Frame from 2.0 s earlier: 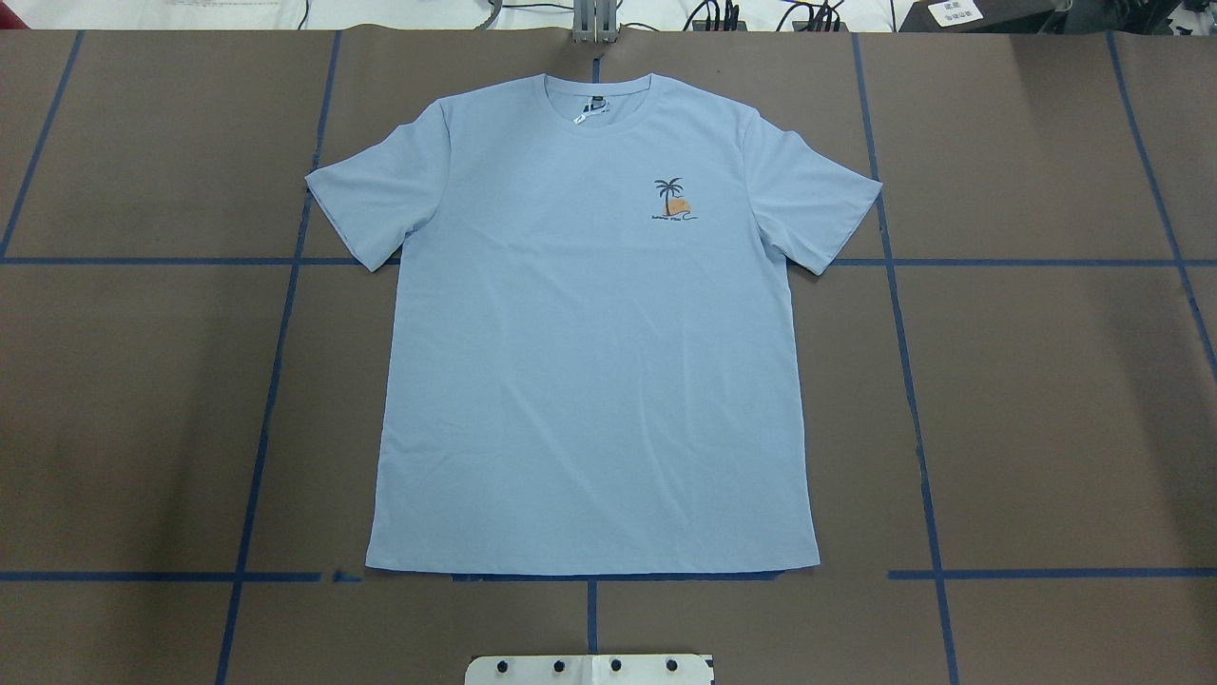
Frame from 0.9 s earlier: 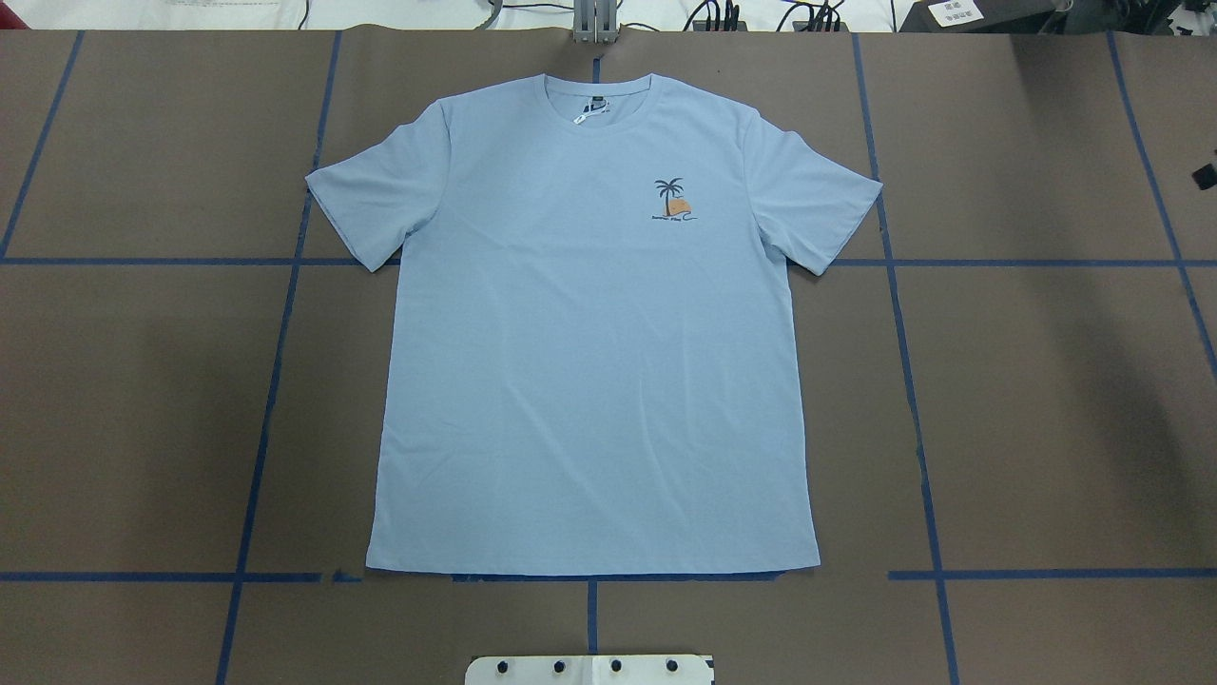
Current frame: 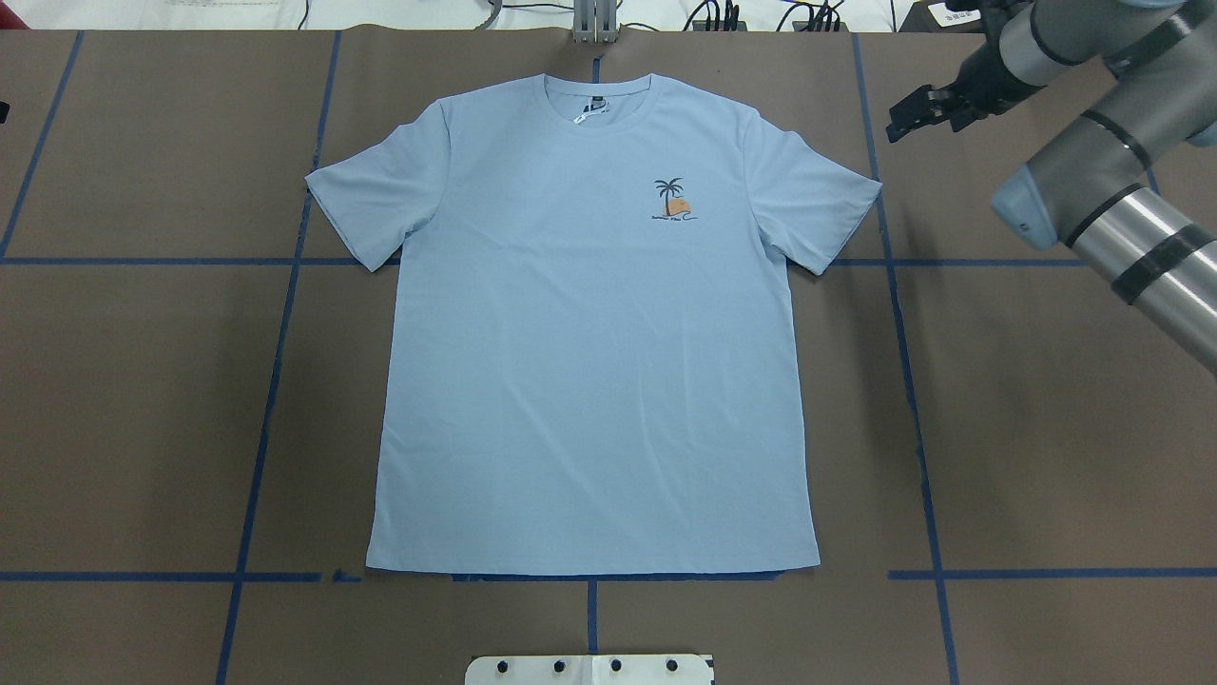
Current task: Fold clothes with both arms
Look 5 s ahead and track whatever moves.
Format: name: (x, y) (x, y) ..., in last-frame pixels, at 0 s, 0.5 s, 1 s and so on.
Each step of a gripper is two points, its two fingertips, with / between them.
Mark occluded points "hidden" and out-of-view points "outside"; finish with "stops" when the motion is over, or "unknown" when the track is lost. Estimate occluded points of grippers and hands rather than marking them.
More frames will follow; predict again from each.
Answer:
robot's left gripper: outside/(3, 114) outside/(10, 110) outside/(10, 111) outside/(8, 114) outside/(7, 115) outside/(8, 116) outside/(12, 122) outside/(14, 118) outside/(61, 92) (172, 95)/(241, 99) (260, 139)/(323, 138)
robot's right gripper: (896, 137)/(954, 127) (849, 161)/(905, 149) (847, 186)/(900, 175) (846, 201)/(890, 192) (857, 199)/(871, 196) (844, 185)/(845, 185) (742, 179)/(743, 178) (668, 141)/(677, 138) (650, 139)/(699, 129) (678, 142)/(749, 138) (728, 145)/(802, 144)

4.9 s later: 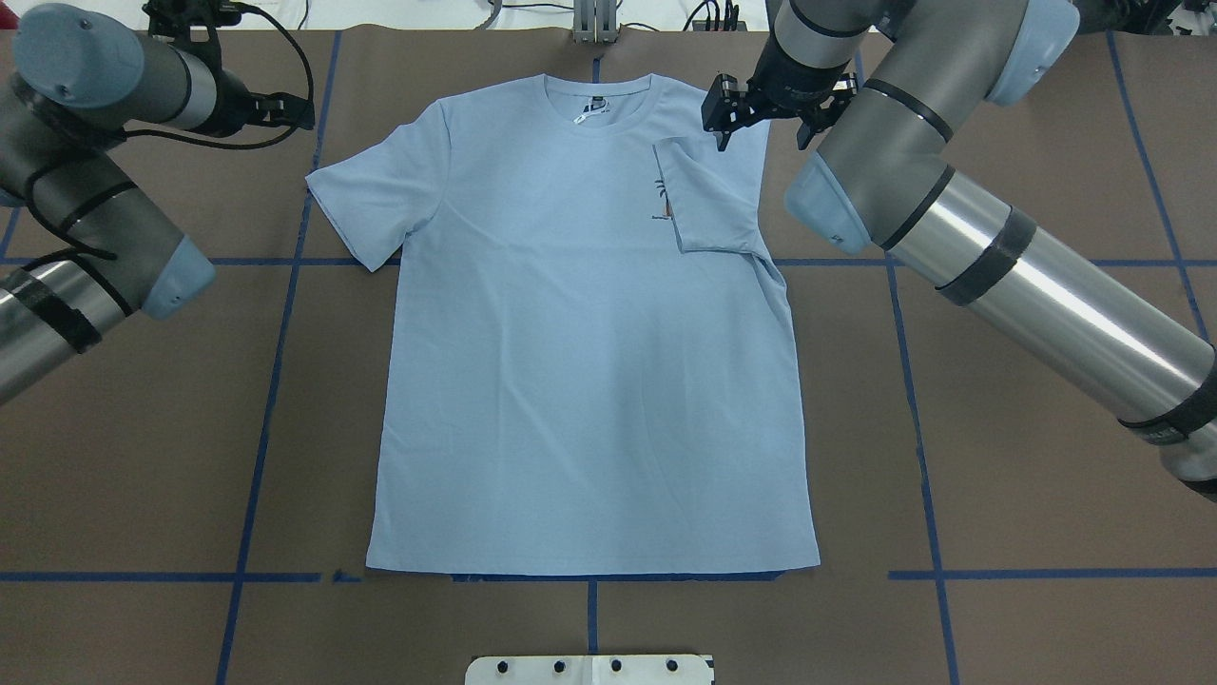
robot's left gripper: (243, 122)/(308, 123) (281, 167)/(339, 164) (287, 165)/(340, 163) (298, 171)/(346, 170) (308, 174)/(342, 173) (333, 170)/(334, 170) (404, 167)/(405, 167) (511, 173)/(512, 173) (531, 164)/(532, 164) (534, 153)/(536, 153) (536, 147)/(544, 145)
robot's right gripper: (721, 145)/(794, 144) (735, 145)/(808, 144) (741, 148)/(814, 147) (746, 153)/(818, 152) (749, 155)/(821, 154) (752, 158)/(824, 157) (754, 160)/(825, 159) (762, 166)/(833, 165) stops

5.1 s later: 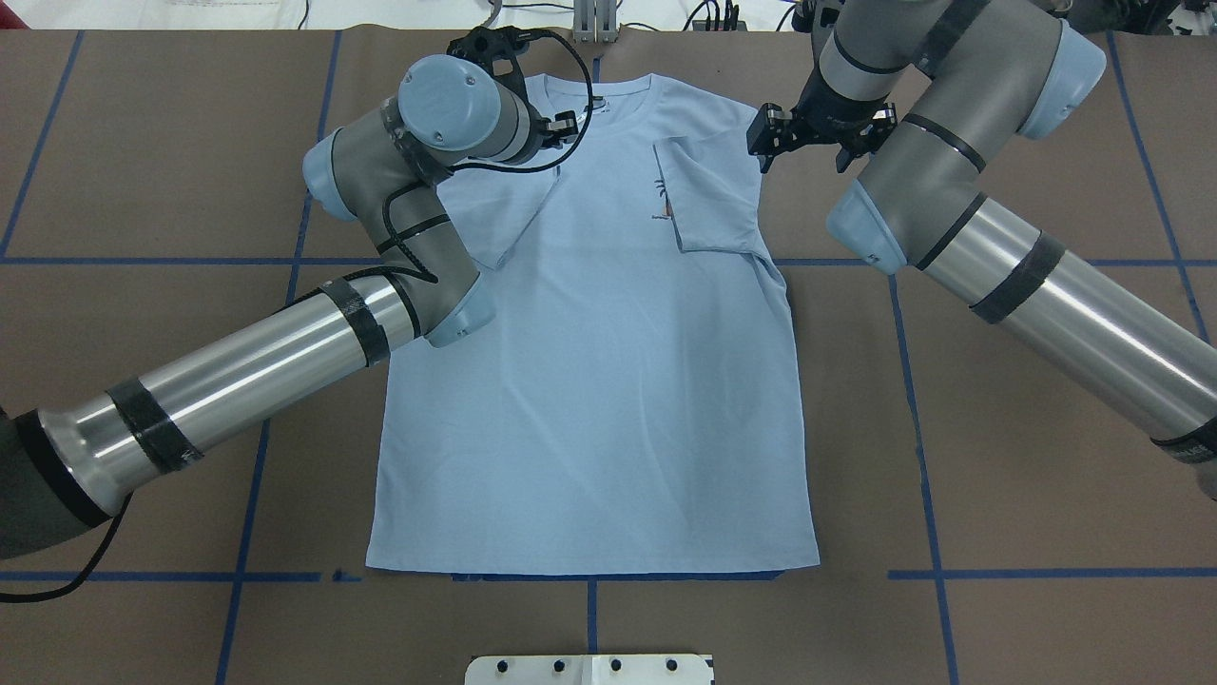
robot's left gripper: (530, 146)/(554, 141) (494, 170)/(557, 157) (401, 215)/(473, 206) (351, 237)/(429, 230) (351, 238)/(429, 231) (352, 237)/(430, 231) (355, 237)/(433, 230) (355, 237)/(433, 230) (351, 243)/(429, 236) (317, 373)/(393, 357) (343, 544)/(415, 519)
robot's right gripper: (765, 168)/(835, 167) (759, 189)/(829, 190) (750, 319)/(821, 323) (775, 467)/(846, 470) (772, 516)/(843, 515) (767, 537)/(837, 534) (774, 550)/(825, 548) (791, 556)/(808, 555) (797, 551)/(799, 551) (789, 529)/(791, 529) (786, 518)/(788, 518)

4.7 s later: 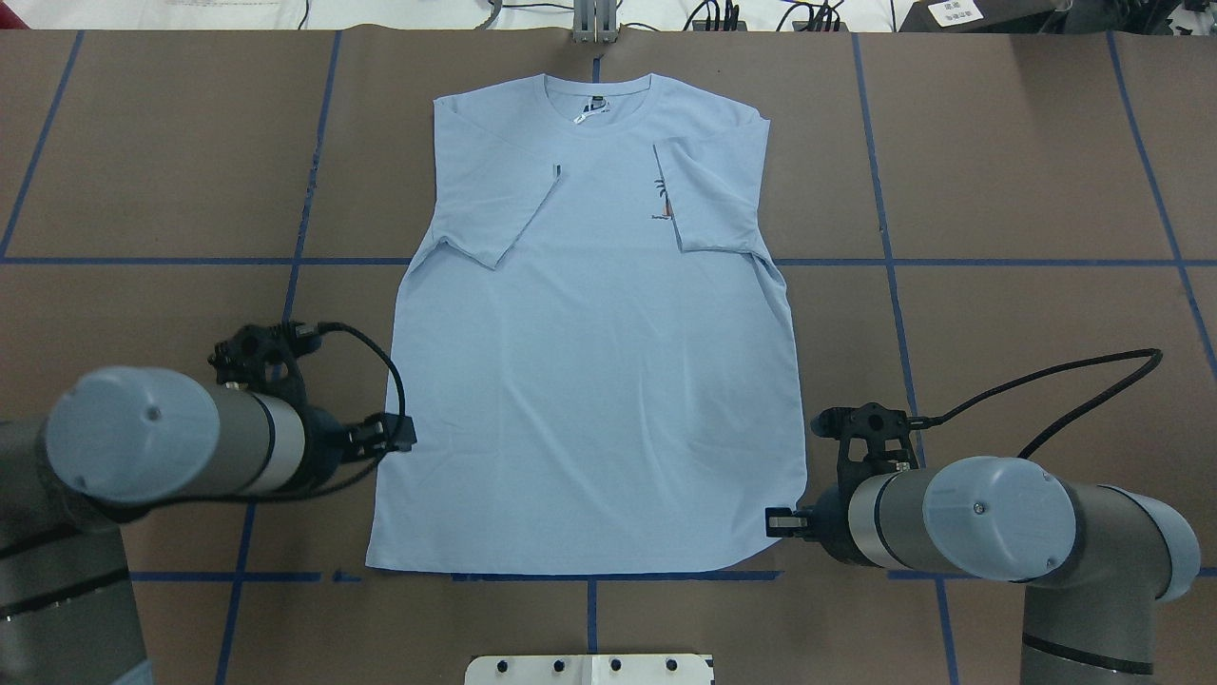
light blue T-shirt: (593, 335) (593, 335) (593, 335) (593, 335) (593, 335) (593, 339) (597, 390) (599, 428) (596, 395) (598, 347) (596, 315)
robot's left gripper: (331, 460)/(405, 438) (344, 561)/(415, 536) (357, 560)/(415, 540) (366, 556)/(409, 541) (387, 550)/(394, 547) (388, 551)/(390, 550) (369, 605)/(371, 604) (359, 656)/(361, 655) (356, 564)/(358, 563) (370, 419)/(371, 419) (381, 272)/(383, 272)
robot's right gripper: (786, 524)/(788, 524) (786, 516)/(788, 516) (787, 512)/(789, 512) (787, 510)/(789, 510) (789, 510)/(791, 510) (796, 514)/(798, 514) (837, 600)/(839, 600) (863, 660)/(865, 660) (805, 515)/(807, 516) (804, 373)/(805, 373) (773, 276)/(775, 277)

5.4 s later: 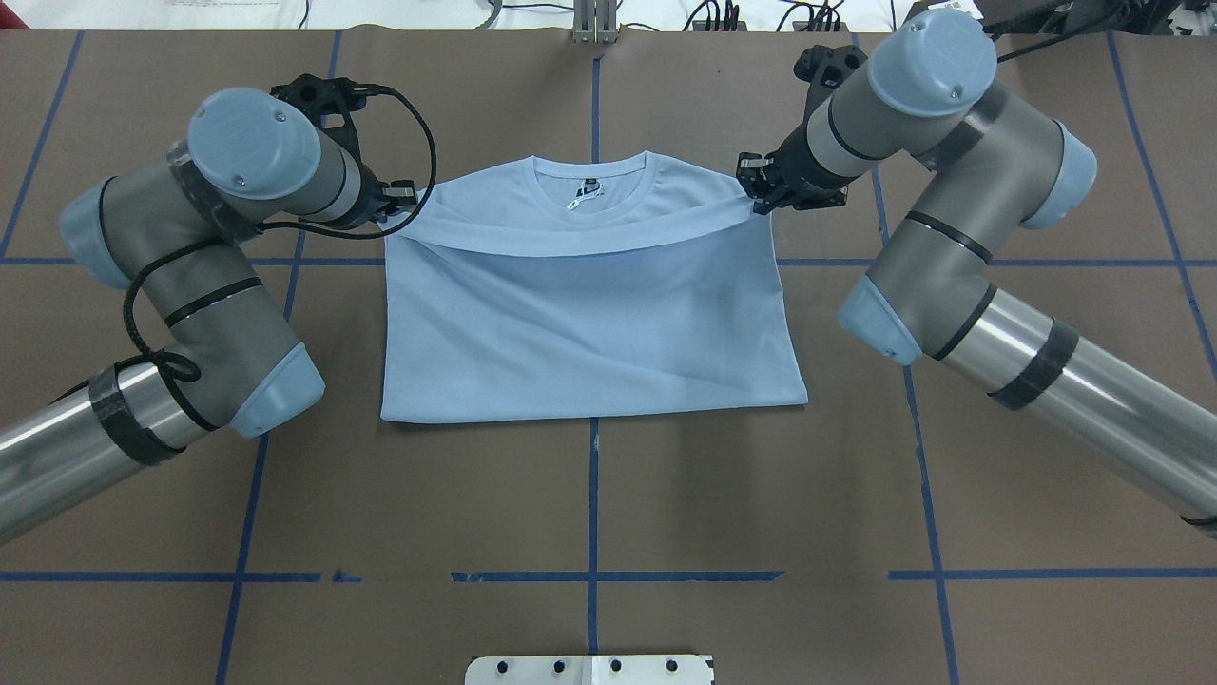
light blue T-shirt: (593, 297) (592, 286) (593, 276) (593, 276) (593, 277) (593, 278) (593, 278) (592, 279) (590, 279) (639, 348) (707, 443)
robot's left gripper: (380, 213)/(381, 213) (378, 187)/(380, 186) (384, 180)/(386, 179) (400, 174)/(401, 174) (397, 173)/(410, 171) (371, 174)/(435, 163) (375, 171)/(441, 156) (377, 173)/(443, 156) (379, 174)/(445, 157) (384, 170)/(450, 153) (396, 176)/(462, 159)
robot's right gripper: (758, 207)/(760, 207) (758, 165)/(760, 166) (760, 149)/(762, 150) (757, 153)/(759, 153) (750, 153)/(774, 161) (720, 194)/(780, 211) (744, 311)/(805, 325) (756, 348)/(808, 359) (776, 362)/(781, 363) (810, 452)/(811, 452) (854, 646)/(857, 646)

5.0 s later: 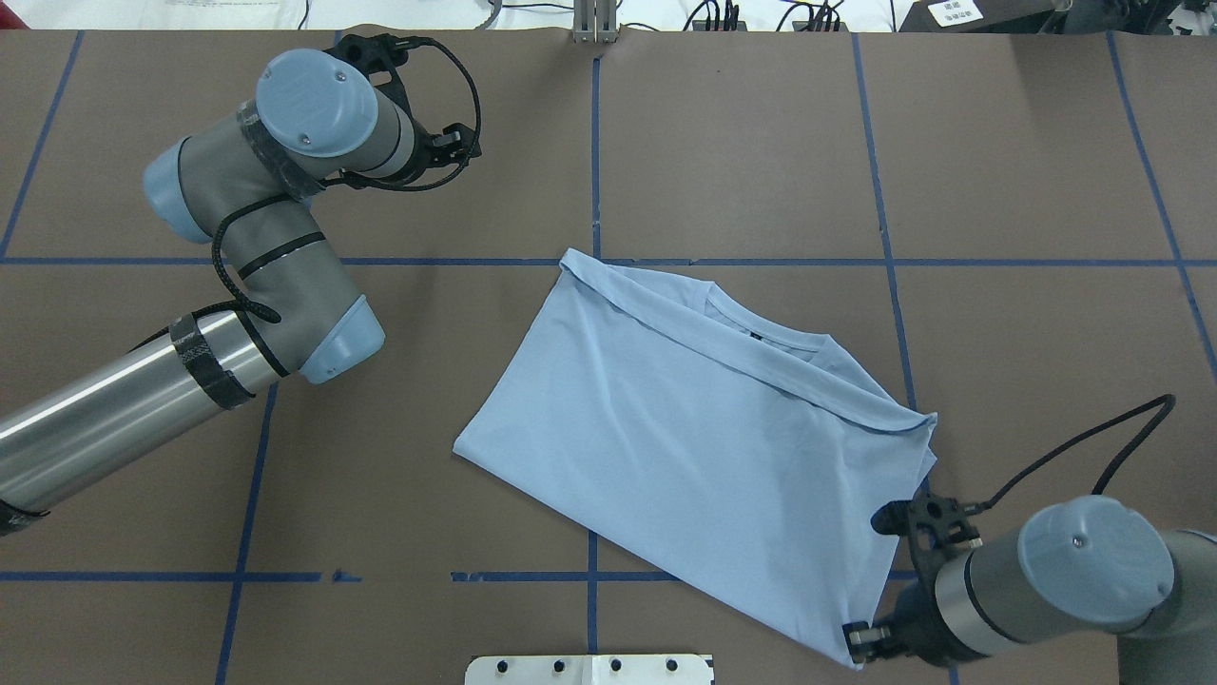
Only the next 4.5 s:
light blue T-shirt: (707, 443) (711, 447) (711, 447) (711, 447) (711, 447) (711, 447) (711, 447) (709, 446) (694, 441) (640, 410)
robot's left gripper: (396, 176)/(462, 159) (396, 195)/(463, 178) (409, 316)/(472, 288) (444, 427)/(498, 392) (447, 445)/(492, 415) (447, 456)/(489, 427) (452, 464)/(489, 440) (473, 453)/(475, 451) (459, 413)/(459, 413) (430, 310)/(431, 310)
robot's right gripper: (854, 646)/(857, 646) outside (793, 538)/(864, 545) (793, 461)/(862, 473) (788, 456)/(857, 469) (787, 455)/(856, 468) (788, 454)/(857, 467) (789, 454)/(858, 467) stops

